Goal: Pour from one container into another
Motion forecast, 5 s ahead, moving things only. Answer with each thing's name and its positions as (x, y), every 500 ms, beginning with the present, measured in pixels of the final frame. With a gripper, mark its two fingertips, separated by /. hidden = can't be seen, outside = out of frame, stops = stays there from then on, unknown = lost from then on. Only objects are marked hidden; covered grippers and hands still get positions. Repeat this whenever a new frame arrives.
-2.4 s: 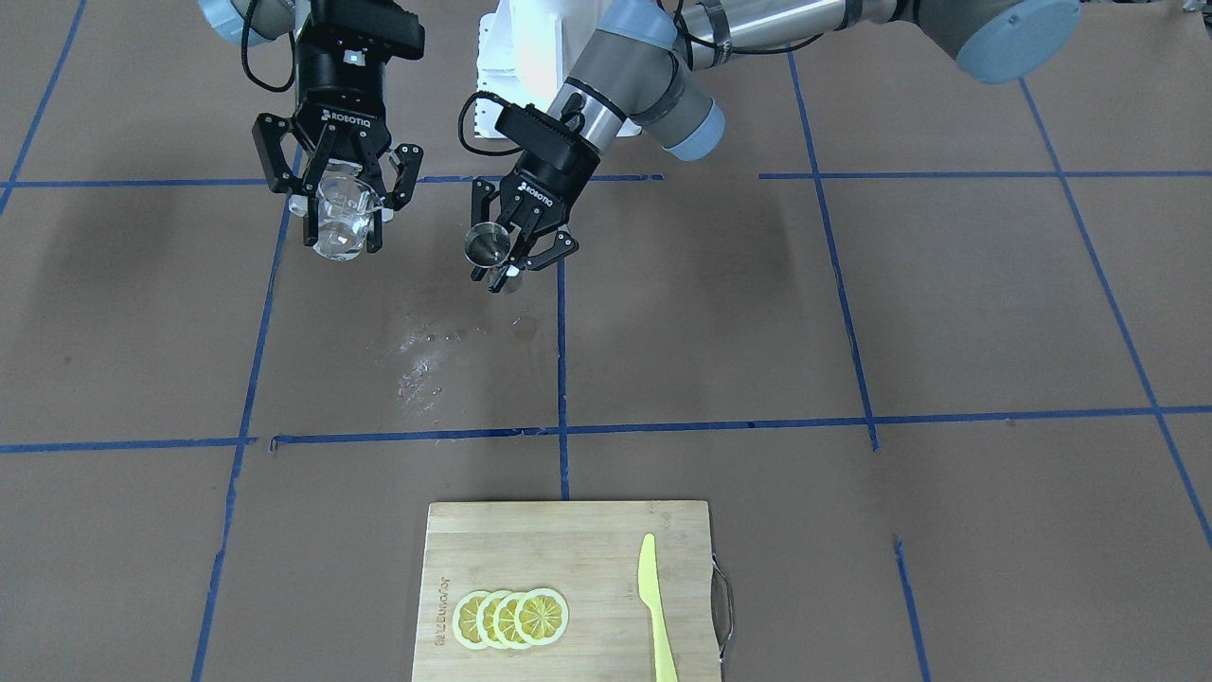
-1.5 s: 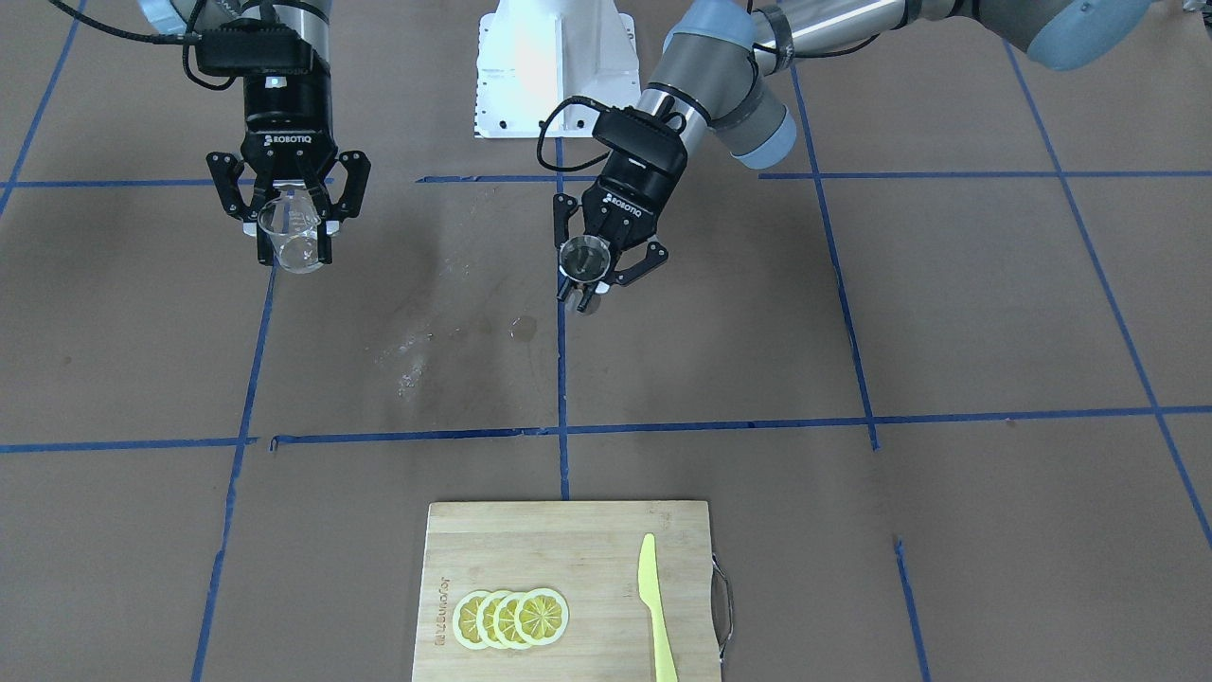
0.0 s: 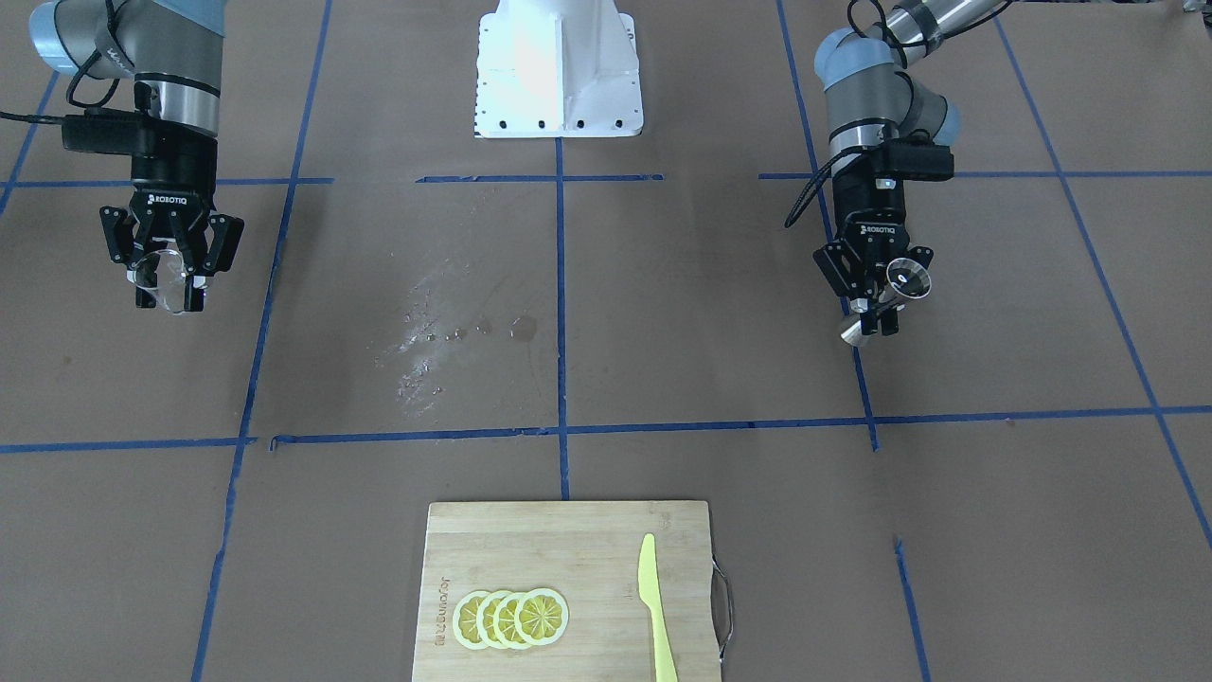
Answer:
clear glass cup: (172, 278) (178, 276) (184, 274) (190, 273) stops
robot's left gripper: (889, 334)/(872, 333) (899, 314)/(884, 315) (909, 312)/(894, 313) (898, 311)/(883, 312) (898, 313)/(883, 314) (895, 315)/(880, 316) (891, 316)/(876, 317) (894, 316)/(866, 317) (898, 312)/(853, 314) (899, 302)/(836, 302) (912, 281)/(848, 278)
robot's right gripper: (192, 313)/(150, 309) (202, 309)/(160, 307) (209, 306)/(167, 304) stops

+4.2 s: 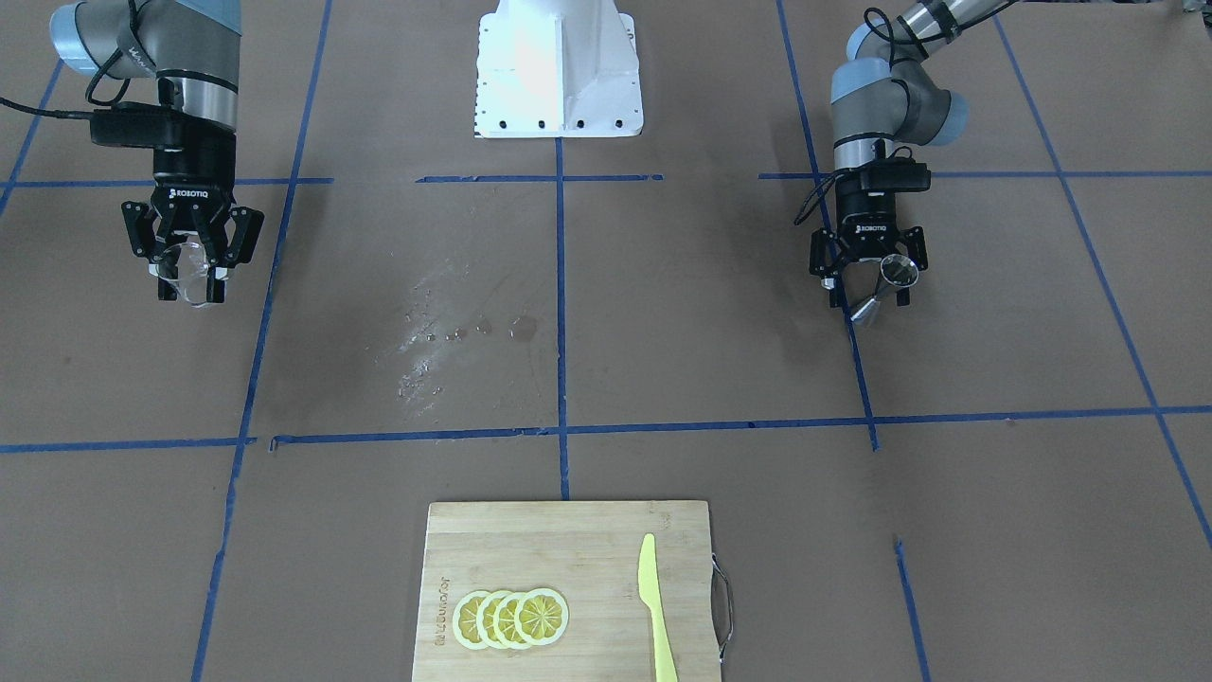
clear glass cup: (191, 273) (196, 273) (201, 274) (206, 275) (214, 278) (222, 280) (229, 283) stops
robot's left gripper: (901, 306)/(839, 308) (909, 292)/(845, 291) (904, 277)/(840, 273) (897, 249)/(833, 241) (902, 222)/(838, 212) (908, 196)/(842, 183) stops
robot's right gripper: (213, 304)/(171, 302) (213, 304)/(171, 302) (215, 306)/(173, 303) (227, 304)/(187, 301) (240, 301)/(202, 299) (249, 302)/(213, 300) (247, 310)/(211, 309) (253, 307)/(214, 307) (272, 296)/(205, 298) (265, 284)/(196, 287) (255, 265)/(187, 270)

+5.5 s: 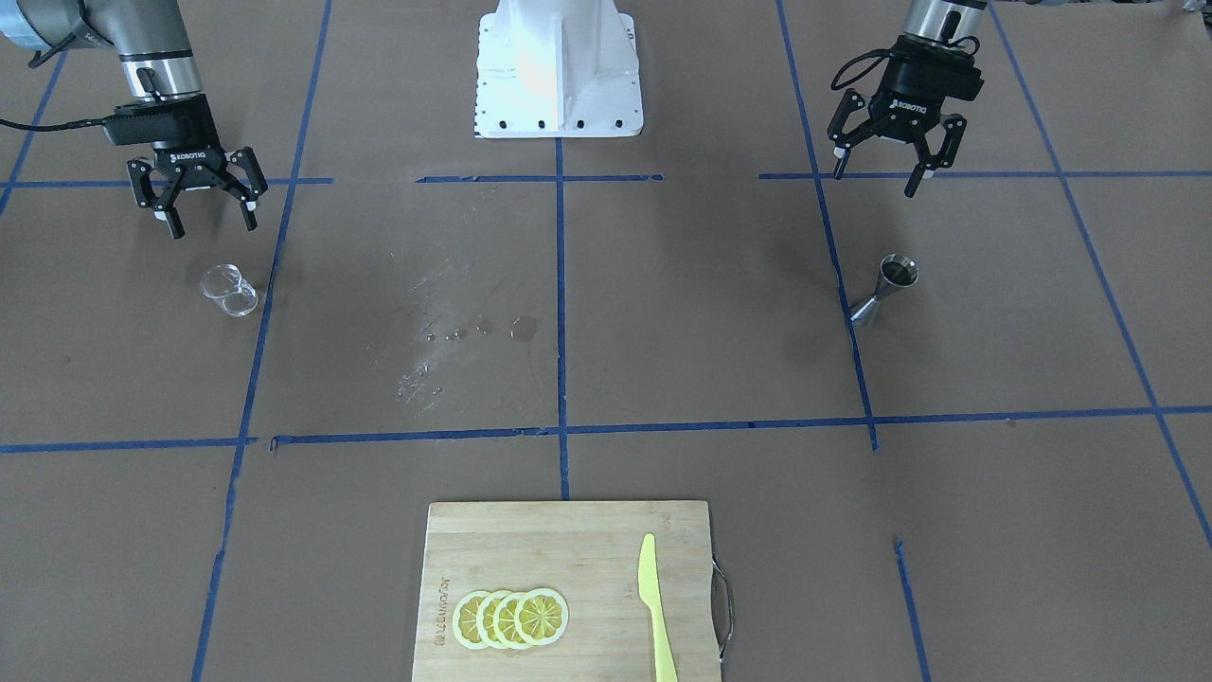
robot's left gripper: (904, 195)/(839, 178) (924, 196)/(858, 175) (935, 164)/(867, 140) (959, 134)/(889, 105) (1078, 188)/(992, 161) (1204, 261)/(1112, 227) outside/(1201, 240) outside outside outside outside
robot's right gripper: (256, 221)/(188, 229) (247, 177)/(178, 184) (198, 133)/(128, 146) (117, 112)/(40, 131) outside outside outside outside outside outside outside

